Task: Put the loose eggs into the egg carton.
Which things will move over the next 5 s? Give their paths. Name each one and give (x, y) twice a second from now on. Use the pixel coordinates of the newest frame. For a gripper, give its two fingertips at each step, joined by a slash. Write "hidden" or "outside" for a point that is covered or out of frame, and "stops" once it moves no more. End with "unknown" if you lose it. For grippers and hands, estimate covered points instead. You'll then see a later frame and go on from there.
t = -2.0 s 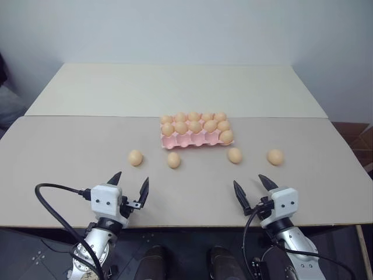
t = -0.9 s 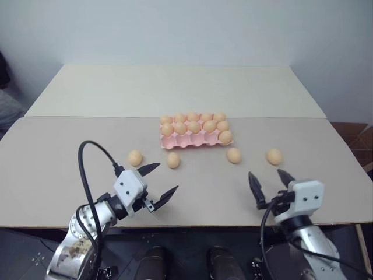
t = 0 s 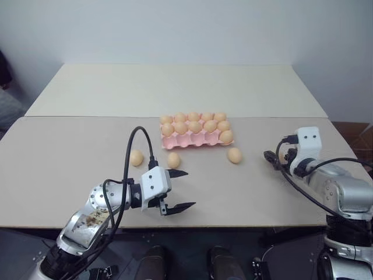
brown egg: (279, 157) (278, 156) (250, 128) (225, 133) (212, 136) stops
left gripper: (188, 174)/(196, 202) (186, 174)/(194, 202) (166, 170)/(178, 194) (164, 169)/(177, 192) (163, 169)/(177, 192) (164, 169)/(178, 192) (167, 169)/(181, 191) (174, 170)/(187, 194) (179, 170)/(189, 195) (179, 171)/(189, 196) (175, 172)/(186, 196)
right gripper: (264, 153)/(290, 150) (266, 156)/(285, 152) (243, 131)/(259, 124) (217, 134)/(232, 128) (202, 134)/(219, 129) (203, 141)/(225, 134) (217, 163)/(241, 152) (230, 183)/(256, 174) (230, 159)/(255, 153) (225, 156)/(247, 150) (224, 151)/(242, 145)

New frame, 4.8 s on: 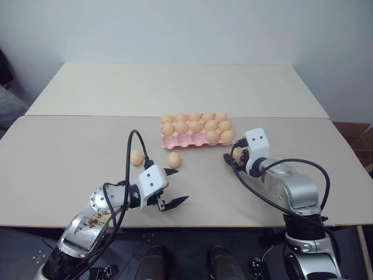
brown egg: (238, 156) (233, 145) (199, 136) stops
brown egg: (135, 157) (135, 157) (135, 157) (135, 157) (135, 157) (135, 157) (135, 157) (135, 157) (137, 158) (161, 140) (178, 133)
left gripper: (179, 171)/(189, 196) (168, 173)/(181, 196) (160, 169)/(174, 191) (150, 169)/(168, 187) (139, 169)/(161, 182) (125, 170)/(151, 178) (112, 164)/(140, 168) (118, 153)/(143, 157) (127, 153)/(144, 154) (153, 136)/(167, 137) (171, 129)/(185, 130)
right gripper: (224, 155)/(244, 149) (224, 145)/(240, 140) (191, 135)/(205, 131) (198, 151)/(213, 142) (206, 168)/(221, 153) (211, 185)/(225, 164) (204, 191)/(217, 167) (199, 191)/(212, 166) (199, 191)/(211, 165) (199, 176)/(215, 154) (201, 167)/(220, 149)

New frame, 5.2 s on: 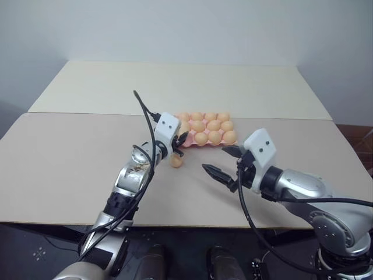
brown egg: (182, 134) (186, 138) stops
brown egg: (175, 160) (175, 160) (175, 160) (175, 160) (177, 160) (178, 160) (170, 160) (165, 134) (173, 137) (174, 141) (174, 141)
left gripper: (174, 131)/(188, 132) (176, 129)/(195, 134) (158, 127)/(181, 133) (152, 155)/(177, 163) (164, 157)/(186, 167) (168, 156)/(190, 163) (163, 157)/(177, 161) (158, 132)/(173, 134) (165, 134)/(179, 137) (163, 134)/(185, 139) (130, 130)/(158, 134)
right gripper: (202, 165)/(221, 148) (203, 163)/(223, 147) (204, 170)/(224, 152) (207, 190)/(223, 167) (205, 192)/(220, 167) (203, 191)/(218, 166) (203, 190)/(218, 165) (204, 189)/(219, 165) (203, 188)/(218, 163) (205, 188)/(220, 163) (217, 178)/(237, 162)

